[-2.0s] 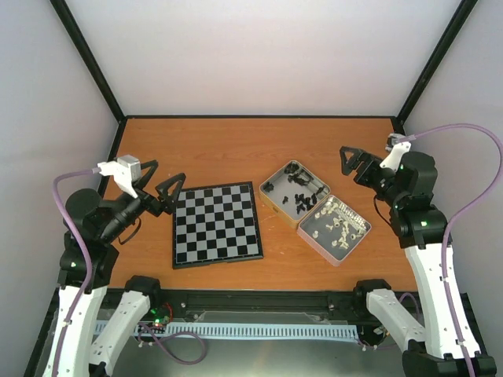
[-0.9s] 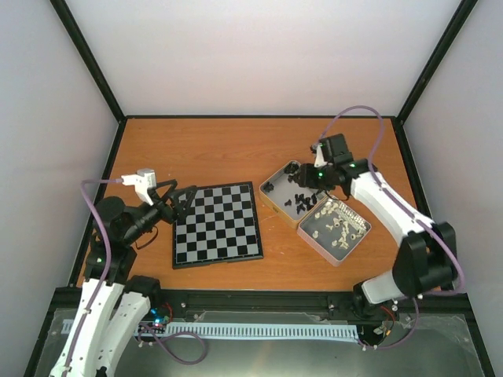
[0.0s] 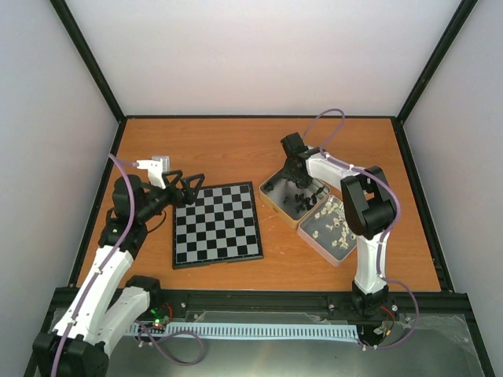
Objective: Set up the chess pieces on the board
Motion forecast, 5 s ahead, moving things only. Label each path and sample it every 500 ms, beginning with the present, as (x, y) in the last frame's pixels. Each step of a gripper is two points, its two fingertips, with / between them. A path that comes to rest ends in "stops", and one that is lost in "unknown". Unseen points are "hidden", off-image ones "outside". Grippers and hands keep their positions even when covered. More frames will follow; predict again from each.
black chess piece: hidden hidden hidden hidden hidden (252, 180) (230, 193) (226, 193) (214, 189) hidden hidden
left gripper: (182, 173)/(204, 176) (183, 172)/(205, 175) (183, 172)/(205, 175) (184, 172)/(206, 175) (192, 174)/(210, 177) (217, 178)/(223, 182) (227, 184)/(229, 190) (226, 188)/(227, 191) (212, 183)/(214, 186) (190, 183)/(192, 186) (185, 190)/(187, 193)
right gripper: (286, 174)/(295, 181) (287, 176)/(296, 181) (289, 178)/(295, 181) (289, 179)/(292, 182) (277, 181)/(280, 185) (253, 185)/(255, 189) (231, 195)/(233, 200) (231, 195)/(233, 204) (241, 202)/(244, 210) (259, 204)/(261, 210) (270, 202)/(272, 209)

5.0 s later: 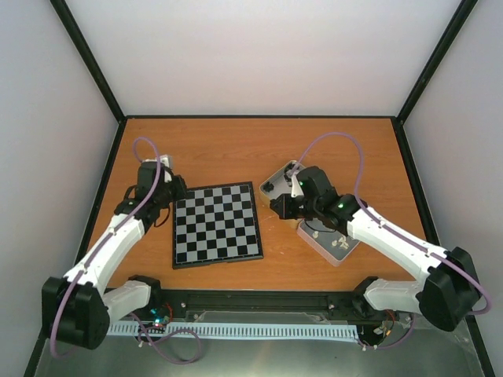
black chess piece: hidden hidden hidden hidden hidden hidden hidden (219, 184) (218, 188) (217, 195) (216, 195)
left gripper: (185, 190)/(186, 193) (190, 195)/(193, 196) (192, 198)/(195, 198) (194, 193)/(197, 193) (193, 194)/(196, 194) (193, 195)/(196, 195) (196, 193)/(199, 194) (214, 183)/(216, 185) (217, 184)/(219, 187) (216, 190)/(217, 193) (216, 190)/(217, 193)
right gripper: (270, 202)/(273, 209) (258, 212)/(261, 218) (255, 208)/(258, 214) (255, 207)/(258, 214) (255, 207)/(258, 214) (255, 207)/(258, 214) (251, 206)/(254, 213) (227, 200)/(227, 209) (219, 198)/(218, 207) (216, 197)/(216, 205) (215, 196)/(215, 204)

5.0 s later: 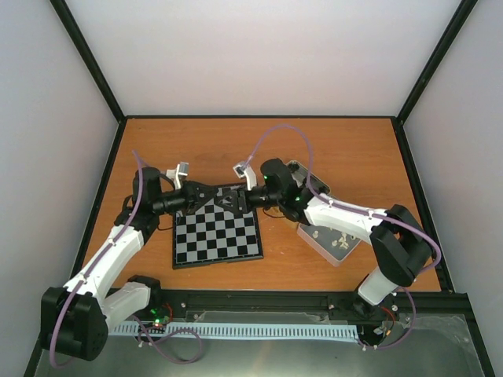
black chess piece: (216, 195) (217, 188) (216, 185) (215, 185) hidden hidden hidden hidden hidden (244, 188) (244, 188)
left gripper: (216, 189)/(217, 192) (216, 182)/(216, 186) (215, 178)/(214, 184) (212, 175)/(210, 185) (196, 173)/(199, 177) (187, 172)/(193, 174) stops
right gripper: (215, 196)/(215, 203) (216, 187)/(218, 193) (217, 184)/(219, 189) (220, 186)/(222, 189) (242, 190)/(245, 194) (241, 191)/(244, 194) (237, 189)/(241, 191) (239, 188)/(243, 190) (239, 188)/(244, 189) (237, 186)/(246, 186) (249, 178)/(258, 179)

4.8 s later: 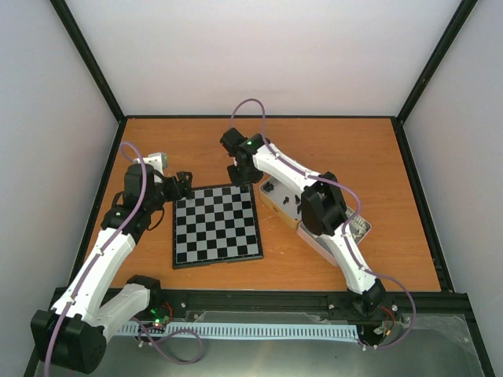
tall black chess piece: hidden (302, 198) (302, 198) (302, 198) (302, 198) (302, 198) (274, 195) (244, 193) (225, 191) (224, 192) (220, 192)
left gripper: (186, 174)/(192, 175) (186, 174)/(192, 175) (186, 174)/(193, 176) (189, 175)/(197, 177) (190, 175)/(198, 177) (190, 175)/(198, 177) (203, 178)/(208, 181) (216, 181)/(218, 185) (224, 184)/(224, 189) (224, 188)/(224, 192) (220, 187)/(220, 190)
right gripper: (235, 181)/(245, 181) (279, 171)/(286, 174) (297, 195)/(304, 197) (297, 196)/(304, 196) (299, 196)/(304, 197) (299, 196)/(303, 197) (273, 195)/(276, 197) (245, 195)/(247, 198) (227, 195)/(228, 199) (224, 195)/(226, 202) (234, 197)/(236, 205)

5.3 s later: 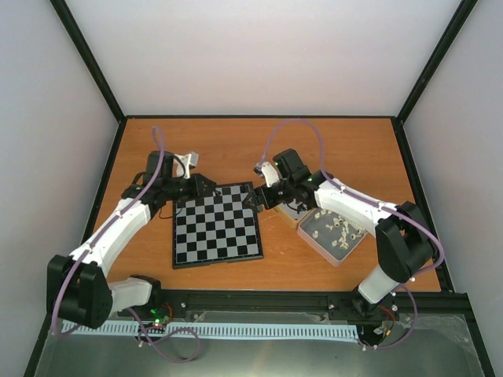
black chess piece: hidden hidden hidden hidden hidden (298, 200) hidden hidden hidden hidden (284, 180)
left gripper: (215, 185)/(217, 189) (218, 193)/(222, 194) (217, 192)/(221, 192) (216, 187)/(222, 187) (209, 170)/(216, 171) (200, 164)/(209, 163) (199, 167)/(208, 166) (200, 168)/(209, 167) (203, 168)/(214, 168) (214, 171)/(225, 171) (237, 179)/(244, 181)
right gripper: (244, 200)/(247, 207) (258, 197)/(263, 207) (259, 193)/(264, 204) (260, 191)/(265, 202) (275, 187)/(280, 196) (290, 193)/(297, 197) (293, 197)/(301, 199) (295, 198)/(301, 200) (294, 188)/(298, 191) (291, 173)/(294, 176) (285, 171)/(287, 174)

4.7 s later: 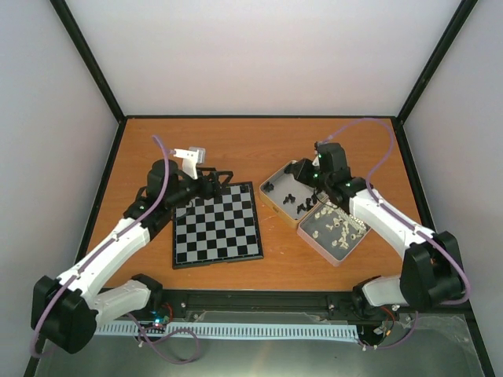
black chess piece: hidden (283, 180) (275, 180) (263, 216) (264, 229) hidden hidden hidden hidden hidden (259, 214)
left gripper: (222, 173)/(233, 174) (245, 182)/(250, 185) (268, 183)/(270, 187) (265, 181)/(267, 185) (243, 183)/(247, 186) (229, 183)/(236, 185) (224, 183)/(232, 184) (223, 182)/(230, 184) (221, 182)/(228, 184) (231, 196)/(237, 200) (253, 206)/(255, 212)
right gripper: (290, 168)/(292, 171) (283, 173)/(284, 176) (275, 171)/(276, 177) (271, 182)/(273, 191) (266, 215)/(270, 222) (263, 230)/(269, 238) (260, 232)/(266, 239) (261, 233)/(265, 238) (261, 234)/(264, 237) (262, 221)/(265, 225) (259, 214)/(262, 218)

